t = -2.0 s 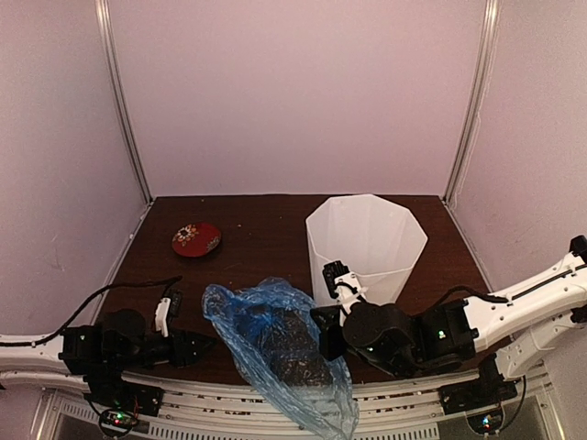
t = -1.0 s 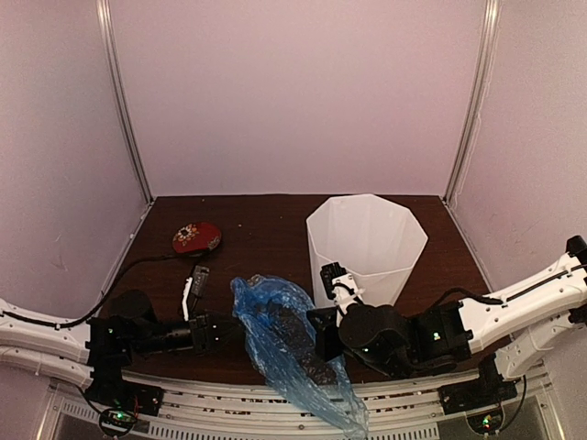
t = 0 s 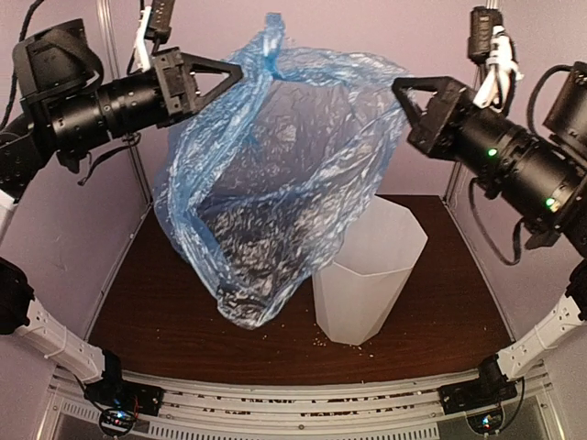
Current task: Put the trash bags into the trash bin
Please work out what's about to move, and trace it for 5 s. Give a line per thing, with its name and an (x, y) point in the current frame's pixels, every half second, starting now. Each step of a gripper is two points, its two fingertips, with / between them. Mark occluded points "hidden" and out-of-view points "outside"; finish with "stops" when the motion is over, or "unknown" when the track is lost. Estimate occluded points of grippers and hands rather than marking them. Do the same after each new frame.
blue plastic trash bag: (273, 170) (371, 176) (380, 210) (380, 198) (381, 190) (380, 187) (360, 200) (356, 205) (350, 211) (350, 217) (346, 233)
left gripper: (242, 73)/(241, 70) (352, 157)/(351, 153) (360, 151)/(359, 148) (338, 108)/(337, 105) (352, 140)/(351, 137) (338, 132)/(337, 129) (324, 137)/(323, 134) (326, 151)/(325, 148) (325, 149)/(324, 146) (323, 147)/(322, 144) (322, 160)/(321, 157)
right gripper: (393, 82)/(393, 86) (471, 110)/(471, 113) (461, 122)/(461, 125) (461, 124)/(461, 128) (463, 120)/(463, 124) (481, 123)/(481, 128) (528, 128)/(526, 142) (498, 151)/(499, 160) (446, 159)/(442, 183) (427, 171)/(426, 191) (406, 184)/(407, 198)

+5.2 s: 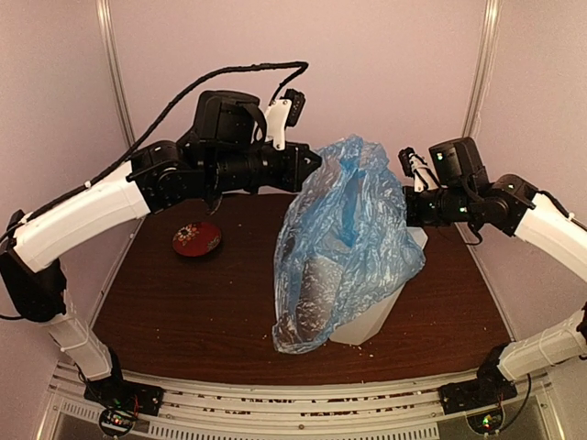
blue plastic trash bag: (343, 243) (352, 237) (359, 225) (360, 215) (362, 216) (366, 215) (361, 211) (369, 214) (365, 216) (361, 219) (360, 220)
left gripper: (322, 162)/(321, 159) (342, 154)/(341, 152) (358, 145)/(357, 143) (367, 142)/(366, 139) (379, 144)/(378, 141) (361, 156)/(360, 153) (319, 166)/(318, 164) (316, 185)/(316, 183) (292, 198)/(290, 195) (267, 210)/(264, 207) (294, 205)/(289, 200)
right gripper: (394, 192)/(396, 203) (412, 180)/(413, 187) (425, 163)/(426, 168) (400, 164)/(400, 168) (386, 168)/(386, 171) (417, 180)/(418, 183) (425, 203)/(426, 205) (434, 209)/(435, 212) (442, 216)/(443, 220) (450, 224)/(451, 228) (444, 236)/(444, 241)

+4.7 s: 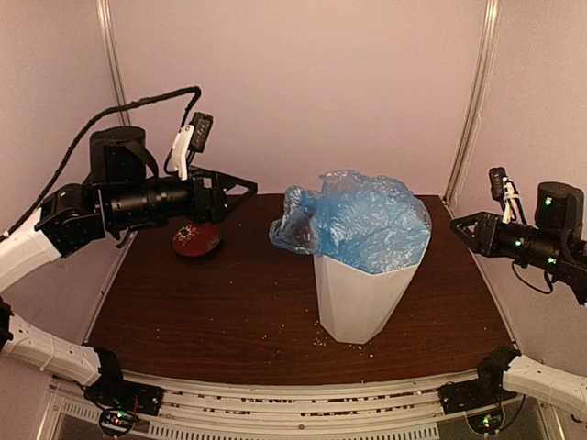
blue plastic trash bag: (360, 219) (360, 220) (360, 220) (362, 225) (361, 225) (364, 226) (365, 228) (364, 243) (364, 252) (366, 258) (366, 258)
left gripper: (258, 189)/(256, 185) (324, 218)/(317, 213) (331, 172)/(328, 168) (370, 211)/(364, 207) (352, 193)/(346, 189) (350, 206)/(345, 202) (373, 218)/(371, 216) (397, 289)/(394, 285) (421, 351)/(411, 344) (323, 344)/(286, 310) (306, 246)/(298, 241)
right gripper: (449, 223)/(450, 227) (438, 247)/(439, 252) (430, 269)/(431, 274) (433, 267)/(433, 271) (432, 267)/(432, 271) (432, 267)/(432, 271) (433, 266)/(433, 271) (455, 245)/(454, 250) (465, 235)/(465, 240) (472, 207)/(471, 212) (431, 185)/(431, 189)

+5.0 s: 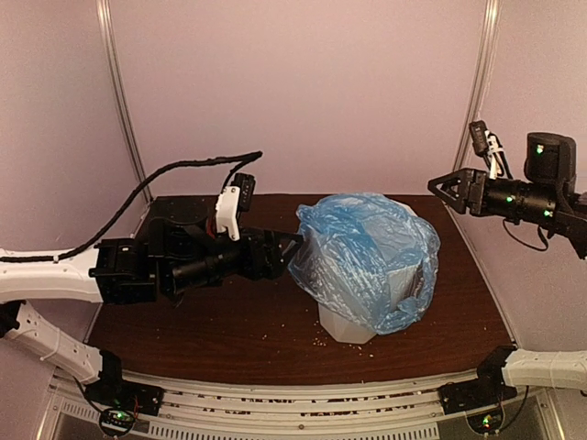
blue plastic trash bag: (366, 258) (366, 258) (366, 258) (366, 258) (366, 258) (366, 258) (365, 247) (368, 244) (371, 238) (368, 244) (365, 251)
left gripper: (305, 240)/(299, 236) (306, 250)/(303, 246) (309, 254)/(306, 251) (309, 257)/(308, 254) (308, 255)/(307, 252) (306, 253)/(305, 250) (305, 246)/(305, 243) (310, 243)/(309, 240) (315, 236)/(314, 233) (318, 239)/(317, 236) (314, 261)/(313, 258)
right gripper: (428, 183)/(428, 188) (363, 210)/(365, 216) (376, 217)/(381, 224) (404, 215)/(409, 224) (383, 231)/(389, 237) (408, 214)/(411, 219) (424, 204)/(425, 208) (428, 200)/(429, 203) (428, 193)/(429, 196) (424, 214)/(425, 218) (420, 243)/(421, 247)

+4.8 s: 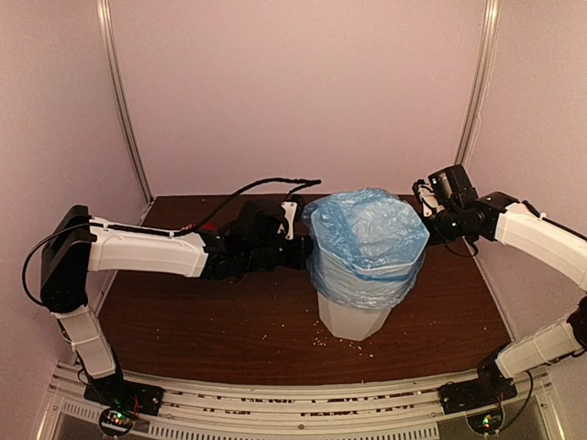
blue plastic trash bag: (366, 247) (365, 257) (362, 261) (360, 261) (360, 261) (362, 260) (363, 259) (363, 258) (360, 256) (358, 253) (358, 249)
left gripper: (317, 247)/(316, 244) (310, 277)/(308, 274) (301, 281)/(297, 277) (291, 316)/(286, 312) (282, 357)/(277, 354) (273, 366)/(268, 364) (267, 368)/(261, 365) (268, 369)/(263, 367) (268, 371)/(262, 368) stops
right gripper: (423, 229)/(424, 233) (417, 259)/(418, 262) (430, 225)/(432, 230) (405, 196)/(407, 200) (363, 223)/(367, 226) (350, 233)/(354, 237) (357, 225)/(361, 229) (362, 260)/(365, 263) (358, 288)/(362, 291) (355, 299)/(359, 302) (354, 296)/(357, 299)

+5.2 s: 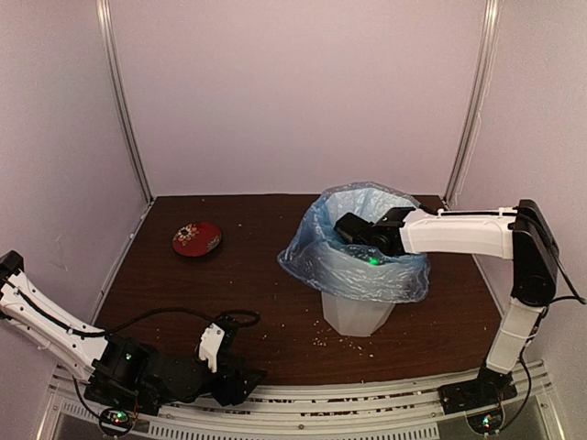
blue plastic trash bag: (359, 246) (362, 237) (365, 250) (361, 252) (362, 253) (367, 251) (370, 250) (372, 250) (371, 251) (370, 253) (366, 257)
white plastic trash bin: (366, 257) (366, 256) (370, 258) (369, 258) (369, 258) (375, 260) stops
left gripper: (267, 374)/(261, 371) (271, 370)/(266, 368) (274, 331)/(253, 320) (307, 307)/(297, 301) (323, 289)/(319, 286) (319, 289)/(317, 286) (315, 284)/(313, 281) (314, 278)/(311, 275) (314, 283)/(312, 280) (316, 290)/(311, 287) (303, 315)/(297, 311)
right gripper: (353, 291)/(357, 294) (358, 273)/(361, 276) (357, 289)/(360, 292) (354, 296)/(358, 299) (354, 296)/(358, 299) (359, 270)/(362, 273) (362, 248)/(365, 252) (359, 230)/(363, 235) (360, 217)/(362, 221) (399, 192)/(400, 196) (406, 225)/(407, 228)

